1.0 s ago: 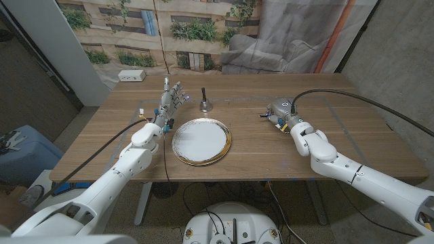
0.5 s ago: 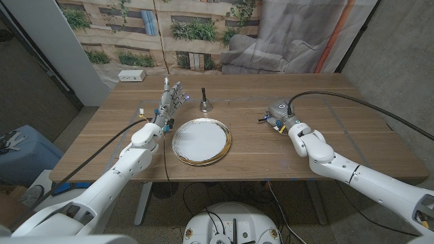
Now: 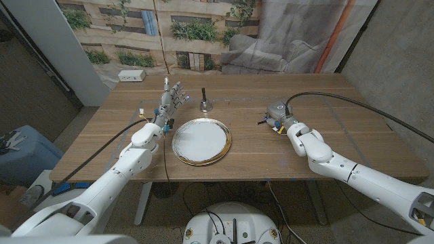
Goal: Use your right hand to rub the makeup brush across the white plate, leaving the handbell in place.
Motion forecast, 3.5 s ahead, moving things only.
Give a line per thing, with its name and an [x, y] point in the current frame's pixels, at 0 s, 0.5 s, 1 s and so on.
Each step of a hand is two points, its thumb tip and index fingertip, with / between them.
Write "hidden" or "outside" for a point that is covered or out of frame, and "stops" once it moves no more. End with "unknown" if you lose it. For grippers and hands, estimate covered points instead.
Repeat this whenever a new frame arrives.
right robot hand: [267, 121]/[267, 118] [267, 121]/[267, 118] [267, 122]/[266, 118] [267, 124]/[265, 116] [267, 125]/[263, 114] [266, 121]/[262, 109] [267, 115]/[262, 101] [268, 108]/[262, 93]

